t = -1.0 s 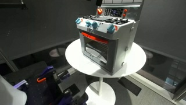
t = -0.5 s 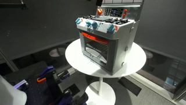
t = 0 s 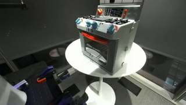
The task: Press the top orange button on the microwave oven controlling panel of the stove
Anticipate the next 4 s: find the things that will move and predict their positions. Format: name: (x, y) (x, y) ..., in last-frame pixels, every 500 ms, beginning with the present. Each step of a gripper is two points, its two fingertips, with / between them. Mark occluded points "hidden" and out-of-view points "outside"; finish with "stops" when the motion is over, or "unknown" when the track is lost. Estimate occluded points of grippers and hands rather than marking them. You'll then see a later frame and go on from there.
black two-finger gripper: (101, 0)/(112, 3) (112, 2)/(125, 4) (118, 6)/(131, 7) (121, 9)/(134, 10) (123, 11)/(136, 12) (123, 11)/(135, 12) (120, 10)/(132, 12) (118, 10)/(130, 12) (117, 10)/(128, 12)

